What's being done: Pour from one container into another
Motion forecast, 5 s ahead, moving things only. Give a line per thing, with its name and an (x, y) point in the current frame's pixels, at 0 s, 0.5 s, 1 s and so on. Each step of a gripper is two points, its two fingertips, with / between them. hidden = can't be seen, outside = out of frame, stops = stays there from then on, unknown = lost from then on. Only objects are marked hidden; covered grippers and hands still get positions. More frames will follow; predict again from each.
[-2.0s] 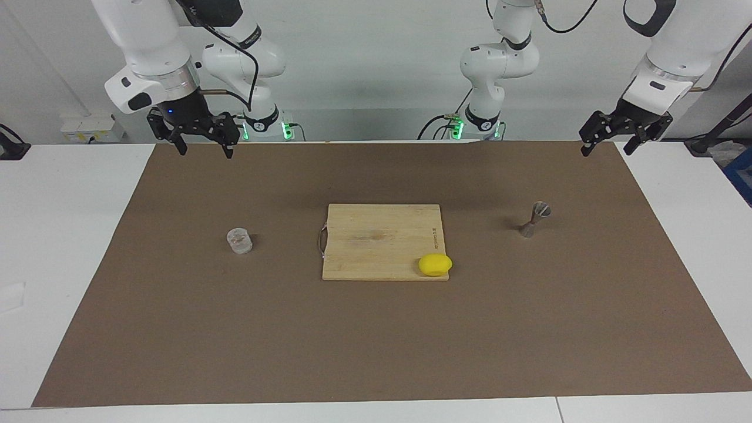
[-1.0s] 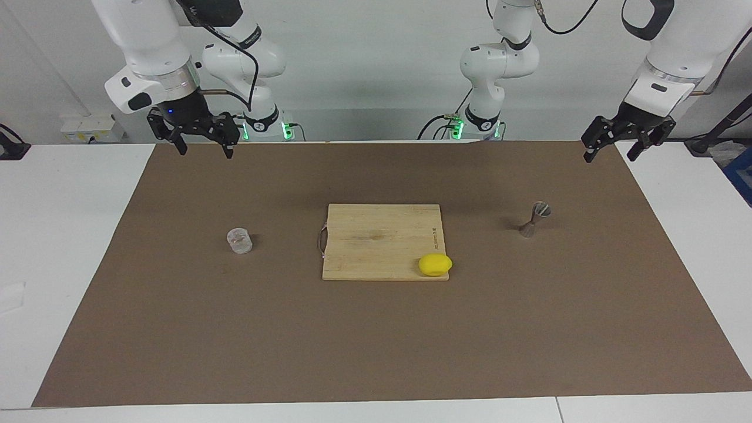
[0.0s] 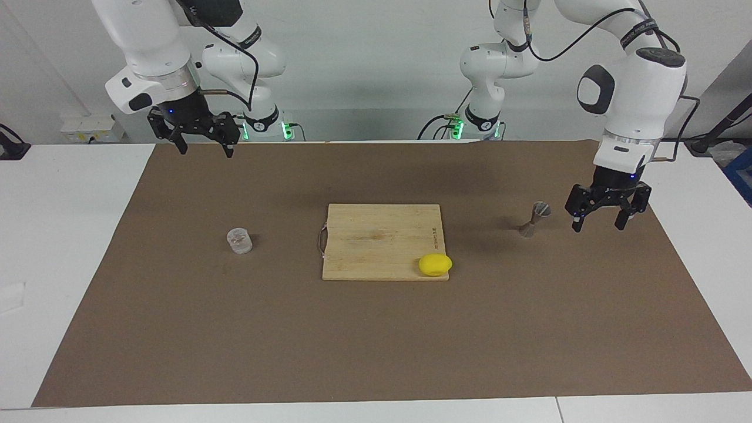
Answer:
robot's left gripper: (579, 229)/(619, 227) (556, 229)/(593, 228) (539, 215)/(577, 217) (542, 197)/(574, 215) (546, 181)/(567, 212) (544, 188)/(555, 222) (552, 189)/(563, 219) (543, 193)/(554, 221) (536, 192)/(546, 219) (534, 193)/(543, 219) (533, 199)/(538, 214)

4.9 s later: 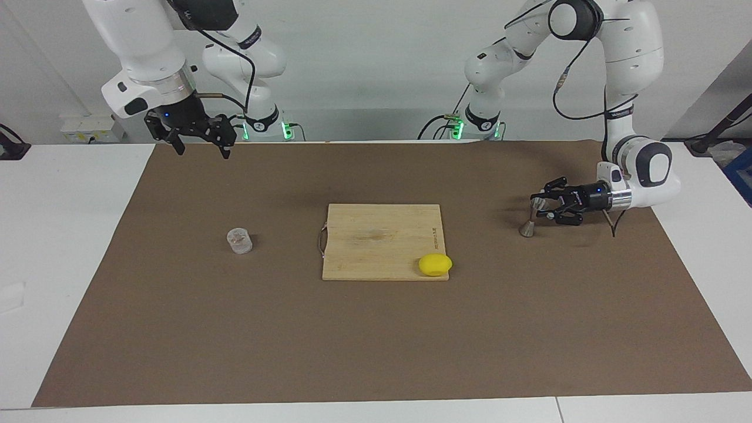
metal jigger: (533, 217) (525, 217) (501, 214) (457, 206) (408, 205) (384, 217) (377, 222) stops
robot's left gripper: (533, 198)/(539, 215) (530, 199)/(536, 214) (505, 199)/(508, 215) (463, 188)/(464, 205) (405, 188)/(407, 205) (379, 200)/(384, 215) (371, 206)/(377, 220) (372, 208)/(379, 223) (389, 214)/(404, 240) (421, 219)/(436, 245) (463, 218)/(476, 243)
robot's right gripper: (184, 151)/(226, 155) (184, 151)/(226, 155) (184, 151)/(226, 155) (184, 152)/(226, 155) (179, 156)/(222, 159) (176, 162)/(216, 167) (184, 168)/(215, 183) (210, 176)/(224, 201) (217, 187)/(217, 217) (221, 202)/(217, 231) (220, 216)/(216, 244)

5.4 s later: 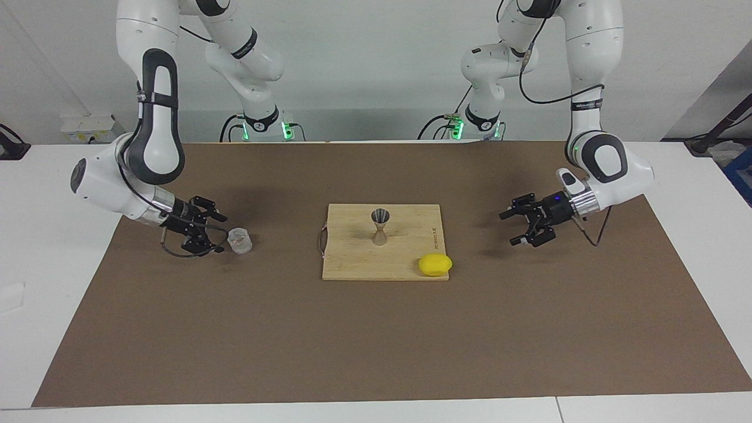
small clear cup: (240, 241) (240, 241) (240, 241) (240, 241) (240, 240) (251, 236) (284, 231) (316, 227) (339, 222) (353, 218) (362, 217)
robot's left gripper: (500, 219)/(511, 243) (555, 226)/(563, 249) (588, 221)/(594, 246) (576, 195)/(585, 224) (557, 172)/(574, 206) (558, 149)/(593, 175) (562, 155)/(601, 167) (576, 158)/(614, 161) (575, 158)/(614, 159) (576, 158)/(615, 159) (567, 158)/(607, 160)
robot's right gripper: (225, 221)/(223, 250) (232, 227)/(229, 255) (237, 229)/(233, 257) (241, 232)/(237, 255) (243, 237)/(240, 252) (251, 231)/(249, 246) (287, 227)/(284, 243) (320, 224)/(317, 240) (344, 217)/(342, 232) (354, 214)/(352, 229) (358, 213)/(358, 226)

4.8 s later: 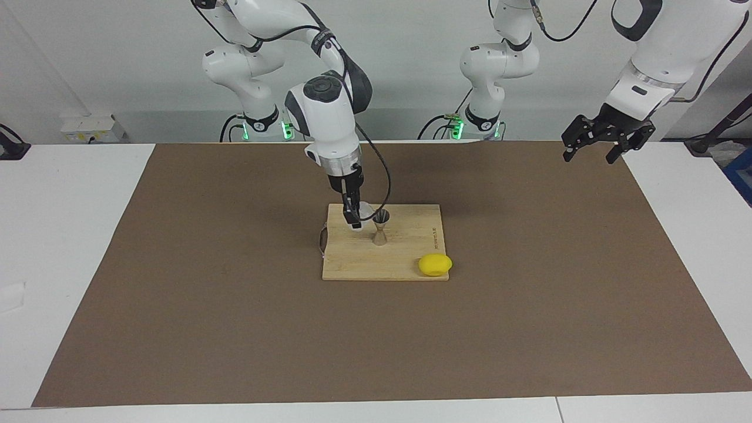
small clear cup: (362, 216) (361, 217) (361, 217) (361, 217) (361, 216) (364, 214) (363, 215) (362, 216) (364, 213) (356, 218) (324, 230)
robot's left gripper: (569, 158)/(609, 160) (569, 157)/(609, 158) (580, 157)/(619, 157) (581, 155)/(621, 155) stops
robot's right gripper: (357, 213)/(357, 227) (359, 212)/(362, 225) (358, 213)/(362, 225) (357, 213)/(362, 225) (358, 211)/(363, 223) (361, 209)/(366, 221) (360, 210)/(365, 222) (359, 211)/(363, 223) (362, 209)/(364, 223) (354, 215)/(354, 229) (324, 227)/(321, 243)

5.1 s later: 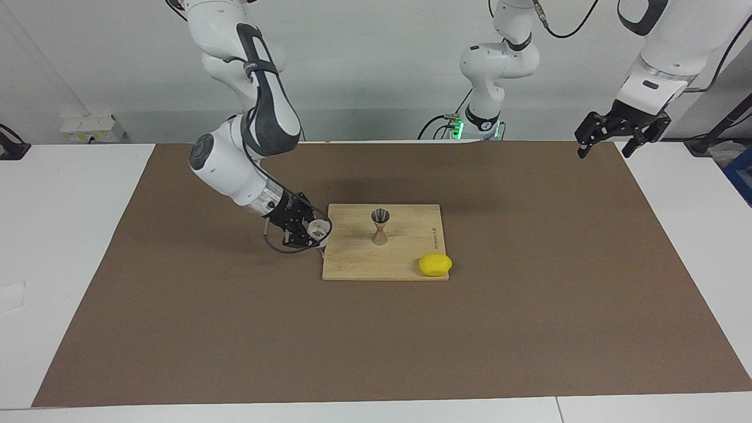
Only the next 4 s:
small clear cup: (318, 231) (282, 236) (261, 239) stops
robot's right gripper: (320, 228)/(317, 244) (283, 231)/(280, 247) (260, 235)/(258, 250) (260, 234)/(258, 250) (252, 225)/(247, 252) (239, 216)/(242, 237) (221, 216)/(246, 226) (203, 205)/(239, 211) (188, 176)/(228, 182)

